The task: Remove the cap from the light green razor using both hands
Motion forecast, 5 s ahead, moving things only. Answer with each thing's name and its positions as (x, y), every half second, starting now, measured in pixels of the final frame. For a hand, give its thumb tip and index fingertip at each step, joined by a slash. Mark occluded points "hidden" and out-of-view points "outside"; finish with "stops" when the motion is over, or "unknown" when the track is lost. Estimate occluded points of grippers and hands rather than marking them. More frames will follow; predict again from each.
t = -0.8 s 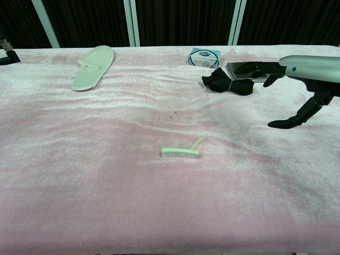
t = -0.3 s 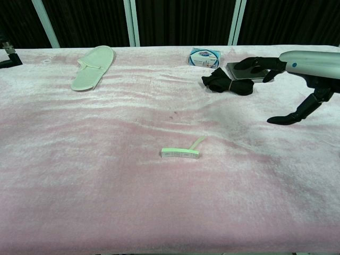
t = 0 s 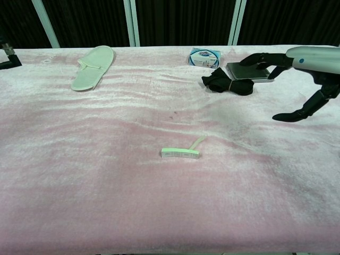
light green sticky note pad: (180, 153) (180, 153) (180, 153) (180, 153) (180, 153) (180, 153) (179, 153) (177, 142) (182, 111) (181, 93) (183, 94)
light green paper strip: (197, 143) (197, 143) (197, 143) (197, 143) (197, 143) (197, 143) (196, 144) (196, 138) (203, 110) (203, 91) (205, 91)
left robot hand: outside outside (122, 98)/(141, 57) (156, 145)/(170, 116) (164, 151)/(174, 133) (170, 155)/(175, 145) (171, 154)/(174, 149) (171, 139)/(172, 137) (176, 108)/(177, 106) (175, 90)/(177, 88) (177, 90)/(179, 88)
right robot hand: (272, 117)/(240, 64) (302, 96)/(270, 43) outside (327, 50)/(305, 3) (303, 68)/(278, 19) (297, 75)/(271, 27) (301, 77)/(276, 28) (300, 81)/(275, 31) (278, 84)/(249, 44) (243, 90)/(216, 64) (221, 94)/(200, 76)

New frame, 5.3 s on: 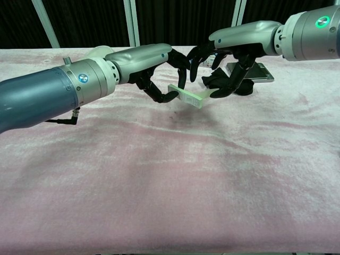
light green sticky note pad: (185, 96) (184, 96) (184, 97) (185, 97) (186, 97) (181, 93) (154, 84) (137, 104) (139, 128) (137, 133) (137, 133)
light green paper strip: (207, 94) (206, 93) (206, 94) (207, 93) (209, 92) (217, 87) (256, 84) (251, 114) (234, 134) stops
left robot hand: (178, 93)/(181, 90) (177, 92)/(179, 90) (177, 94)/(179, 92) (179, 94)/(181, 91) (179, 94)/(181, 91) (173, 91)/(175, 89) (148, 81)/(150, 79) (131, 101)/(133, 100) (129, 120)/(134, 109) (108, 100)/(124, 45) outside
right robot hand: (210, 96)/(192, 82) (206, 98)/(195, 91) (205, 94)/(200, 91) (206, 94)/(203, 91) (207, 94)/(206, 91) (215, 89)/(214, 86) (254, 83)/(252, 81) (251, 114)/(249, 110) (251, 132)/(241, 117) (290, 106)/(264, 58) outside

